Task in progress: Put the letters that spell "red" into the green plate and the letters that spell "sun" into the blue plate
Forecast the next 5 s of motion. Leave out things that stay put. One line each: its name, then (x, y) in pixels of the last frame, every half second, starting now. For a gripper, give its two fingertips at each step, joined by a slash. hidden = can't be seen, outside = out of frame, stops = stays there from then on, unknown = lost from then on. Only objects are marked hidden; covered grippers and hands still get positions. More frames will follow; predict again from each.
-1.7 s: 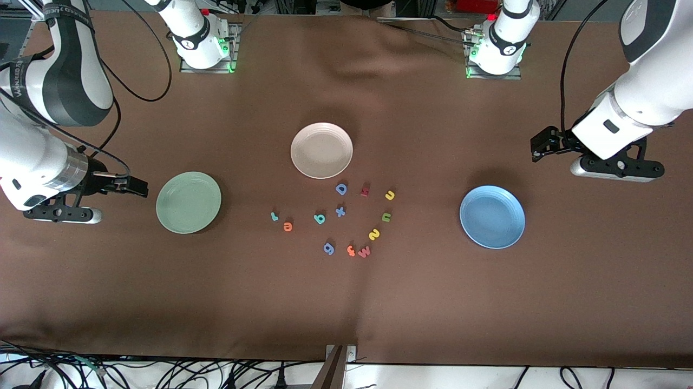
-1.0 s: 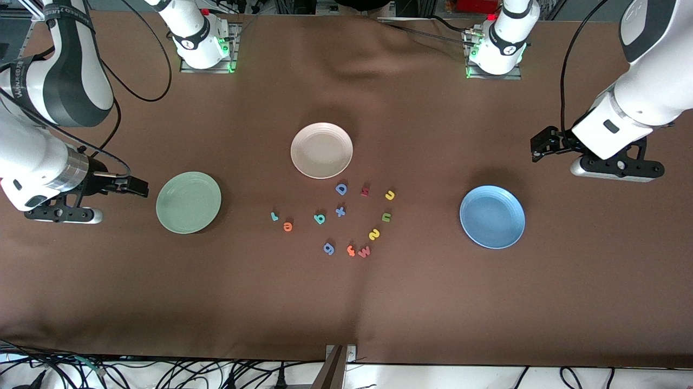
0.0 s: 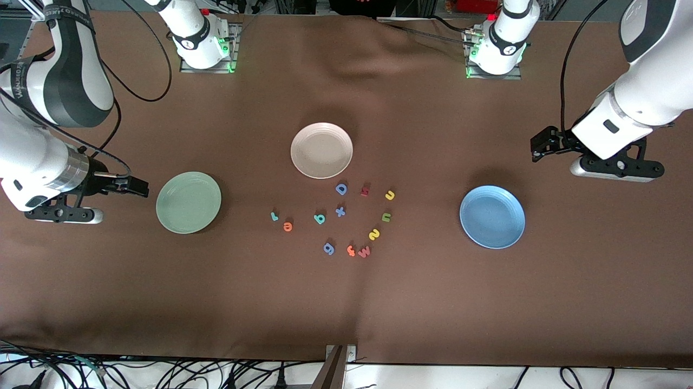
robot's right gripper: (109, 192)/(145, 194) (109, 192)/(145, 194) (109, 192)/(145, 194) (109, 192)/(145, 194) (109, 192)/(145, 194) (110, 191)/(146, 194) (110, 191)/(146, 194) (110, 191)/(146, 194) (110, 191)/(146, 194) (115, 192)/(151, 194) (133, 194)/(169, 195)

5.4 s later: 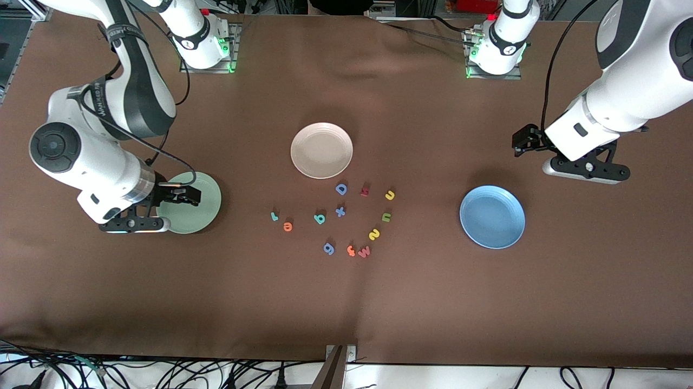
robot's left gripper: (517, 152)/(558, 159) (502, 162)/(541, 169) (439, 197)/(471, 207) (395, 206)/(423, 216) (377, 190)/(402, 201) (378, 186)/(401, 196) (382, 190)/(399, 196) (384, 191)/(394, 195) (386, 194)/(393, 196) (416, 205)/(424, 208) (475, 220)/(482, 225)
robot's right gripper: (160, 203)/(195, 203) (204, 217)/(236, 214) (247, 215)/(277, 211) (249, 217)/(278, 214) (253, 216)/(277, 213) (256, 219)/(280, 217) (263, 218)/(283, 215) (271, 218)/(276, 217) (262, 223)/(268, 222) (214, 218)/(220, 218) (163, 209)/(170, 209)

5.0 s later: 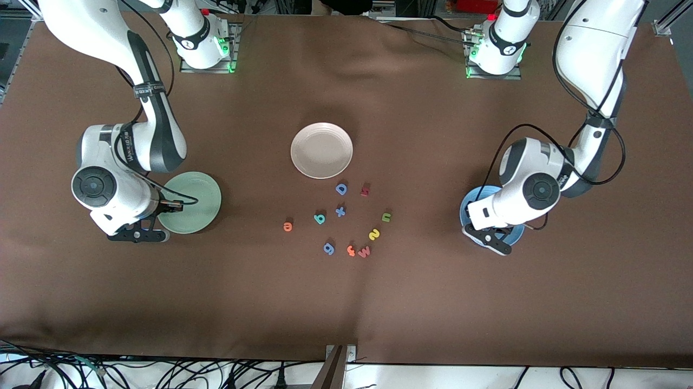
robot's left gripper: (474, 220)/(481, 224) (484, 214)/(498, 223) (450, 209)/(472, 226) (392, 199)/(415, 214) (378, 204)/(400, 216) (377, 212)/(398, 222) (381, 215)/(390, 219) (382, 217)/(390, 220) (404, 221)/(413, 225) (459, 232)/(467, 237) (484, 219)/(492, 225)
robot's right gripper: (164, 209)/(170, 209) (167, 204)/(173, 205) (174, 203)/(179, 203) (173, 204)/(180, 204) (159, 208)/(186, 209) (178, 211)/(207, 214) (211, 214)/(241, 217) (245, 216)/(273, 219) (269, 223)/(297, 224) (271, 224)/(296, 224) (274, 225)/(298, 225)

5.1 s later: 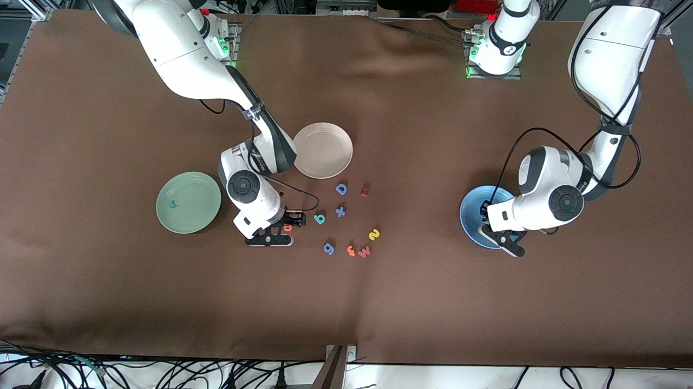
orange letter e: (288, 226) (289, 227) (281, 230) (249, 229) hidden hidden hidden hidden hidden hidden hidden
robot's left gripper: (484, 217)/(492, 223) (472, 207)/(493, 222) (456, 208)/(480, 227) (433, 208)/(459, 225) (410, 220)/(435, 236) (383, 222)/(408, 238) (367, 224)/(392, 240) (362, 222)/(385, 238) (366, 228)/(375, 235) (371, 233)/(379, 239) (400, 234)/(409, 239)
robot's right gripper: (275, 225)/(298, 225) (285, 226)/(294, 226) (276, 229)/(285, 229) (234, 226)/(243, 226) (189, 222)/(198, 222) (183, 209)/(192, 209) (186, 206)/(195, 206) (176, 206)/(201, 207) (181, 208)/(210, 208) (220, 207)/(249, 212) (257, 202)/(285, 211)

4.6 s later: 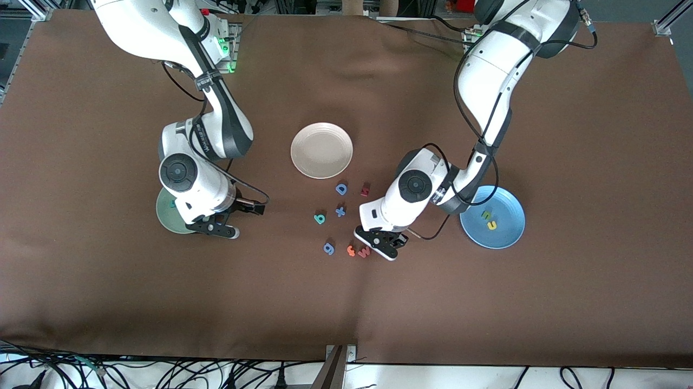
yellow letter s: hidden hidden hidden (484, 225) (471, 216) stops
robot's left gripper: (374, 234)/(382, 240) (410, 233)/(419, 239) (465, 233)/(472, 240) (485, 218)/(492, 224) (471, 210)/(481, 221) (475, 208)/(495, 230) (480, 206)/(503, 228) (481, 199)/(508, 220) (496, 183)/(529, 203) (519, 173)/(556, 192) (533, 178)/(570, 196)
robot's right gripper: (229, 206)/(258, 212) (264, 203)/(291, 212) (292, 210)/(320, 213) (293, 215)/(321, 212) (304, 223)/(331, 217) (304, 224)/(330, 217) (306, 225)/(327, 218) (314, 224)/(323, 221) (310, 228)/(318, 226) (272, 231)/(281, 230) (207, 226)/(216, 225)

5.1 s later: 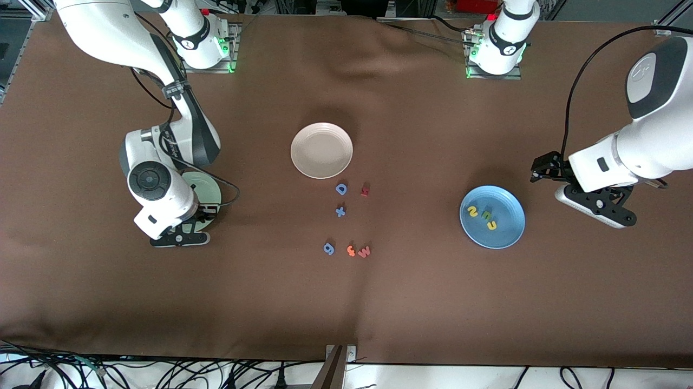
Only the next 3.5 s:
robot's left gripper: (533, 178)/(570, 196) (531, 178)/(569, 194) (538, 174)/(578, 187) (552, 168)/(594, 178) (547, 150)/(590, 159) (554, 146)/(596, 156) stops
robot's right gripper: (194, 221)/(204, 221) (191, 198)/(199, 198) (193, 194)/(201, 194) (187, 198)/(206, 198) (163, 203)/(194, 204) (135, 194)/(169, 196) (103, 182)/(140, 184) (81, 172)/(120, 174)

